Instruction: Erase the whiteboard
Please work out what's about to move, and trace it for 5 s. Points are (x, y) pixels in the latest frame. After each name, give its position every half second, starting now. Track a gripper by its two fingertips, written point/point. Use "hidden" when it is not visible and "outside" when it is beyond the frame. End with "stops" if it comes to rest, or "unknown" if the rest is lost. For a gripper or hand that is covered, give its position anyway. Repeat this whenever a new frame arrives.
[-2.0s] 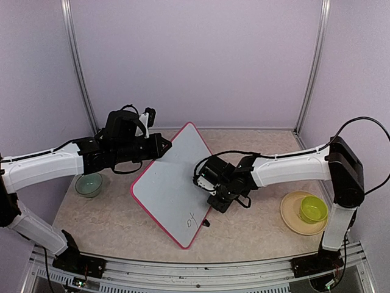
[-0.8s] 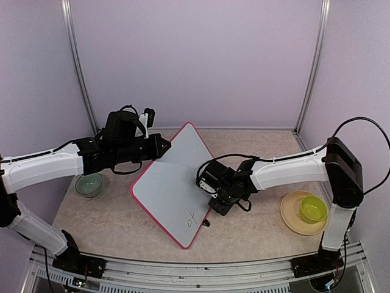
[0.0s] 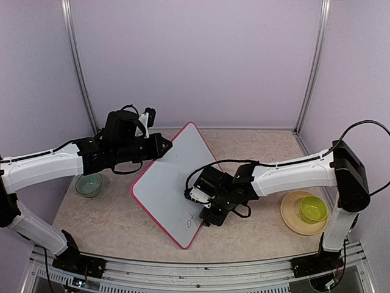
blue eraser: hidden (193, 211) (198, 223) (202, 227) (188, 207) (192, 216) (193, 225) (199, 234) (190, 228) (179, 219) (178, 221)
robot's right gripper: (206, 219)/(209, 214) (193, 217)/(196, 212) (200, 230)/(203, 225) (204, 235)/(206, 230) (189, 211)/(192, 205) (201, 230)/(203, 224) (190, 225)/(193, 219) (199, 237)/(202, 231) (192, 227)/(195, 221) (175, 229)/(178, 223) (175, 226)/(178, 220)

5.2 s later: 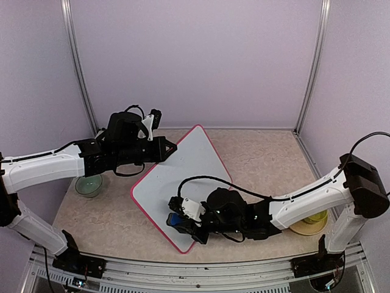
blue eraser: (177, 222) (180, 210) (192, 187) (210, 172) (222, 170) (223, 179) (218, 185) (209, 195) (199, 206) (205, 195) (218, 176)
robot's left gripper: (175, 149)/(176, 149) (174, 149)/(176, 149) (173, 149)/(174, 149) (172, 149)/(173, 149) (171, 149)/(172, 149) (171, 149)/(172, 149) (168, 149)/(169, 149) (168, 149)/(169, 148) (167, 148)/(168, 148) (167, 149)/(168, 148) (170, 153)/(176, 152)
robot's right gripper: (175, 224)/(178, 218) (177, 217)/(179, 211) (190, 189)/(194, 184) (209, 173)/(213, 170) (220, 172)/(224, 170) (220, 183)/(224, 180) (213, 189)/(217, 186) (206, 199)/(211, 195) (192, 217)/(196, 212) (205, 190)/(209, 186) (215, 180)/(220, 177)

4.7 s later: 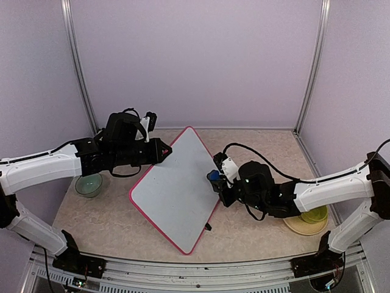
pink-framed whiteboard: (180, 190) (182, 191) (182, 192) (178, 193) (174, 194) (172, 194) (170, 194) (170, 193) (171, 190) (173, 185) (175, 182)
blue eraser: (215, 178) (221, 173) (224, 170) (216, 181) (207, 192) (201, 202) (198, 208) (204, 198) (209, 188) (210, 183) (207, 183)
robot's left gripper: (168, 151)/(171, 151) (172, 153)/(176, 152) (175, 153)/(176, 153) (171, 154)/(171, 154) (166, 155)/(167, 155) (162, 155)/(163, 155) (158, 156)/(159, 155) (157, 155)/(158, 155) (158, 154)/(159, 153) (164, 143)/(165, 143) (167, 144)/(168, 144)
robot's right gripper: (212, 182)/(217, 179) (218, 177)/(223, 174) (222, 174)/(227, 170) (214, 187)/(218, 183) (204, 197)/(208, 193) (199, 204)/(203, 200) (195, 213)/(199, 209) (196, 207)/(201, 204) (216, 174)/(221, 171) (215, 177)/(220, 174) (204, 188)/(208, 185)

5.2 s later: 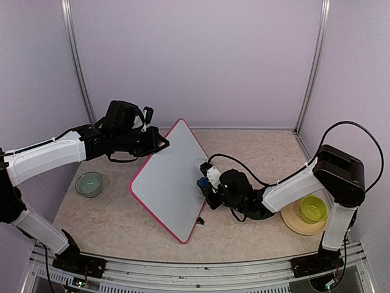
blue eraser: (204, 184) (198, 193) (191, 205) (194, 202) (198, 198) (204, 190) (211, 179) (222, 168) (245, 165) (242, 176) (239, 180)
robot's left gripper: (167, 144)/(168, 144) (166, 144)/(167, 144) (166, 144)/(167, 144) (166, 145)/(167, 144) (166, 144)/(167, 144) (166, 145)/(167, 144) (166, 145)/(166, 144) (164, 145)/(168, 143) (160, 147)/(172, 142) (144, 138)/(164, 129) (124, 146)/(141, 135)
robot's right gripper: (201, 189)/(206, 185) (196, 196)/(200, 192) (188, 210)/(192, 206) (204, 191)/(208, 188) (202, 190)/(206, 187) (196, 204)/(201, 201) (187, 214)/(191, 210) (225, 166)/(230, 164) (242, 167)/(246, 166) (240, 177)/(245, 178) (236, 180)/(243, 180)

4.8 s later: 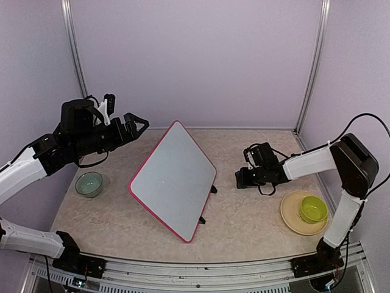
pink-framed whiteboard: (174, 182) (174, 182) (174, 182) (174, 182) (174, 182) (167, 174) (159, 162) (157, 140) (160, 137) stops
robot's left gripper: (129, 134)/(147, 123) (122, 153)/(138, 141) (119, 160)/(136, 149) (109, 167)/(124, 154) (108, 170)/(122, 157) (106, 170)/(119, 156) (104, 169)/(118, 155) (102, 169)/(115, 154) (103, 173)/(116, 158) (102, 177)/(119, 165) (104, 162)/(124, 154)
robot's right gripper: (237, 179)/(244, 179) (232, 177)/(244, 178) (230, 167)/(242, 162) (218, 196)/(226, 186) (214, 195)/(221, 187) (208, 192)/(209, 190) (197, 182)/(199, 180) (189, 165)/(191, 164) (190, 164)/(194, 163) (196, 173)/(212, 167) (236, 141)/(259, 136)

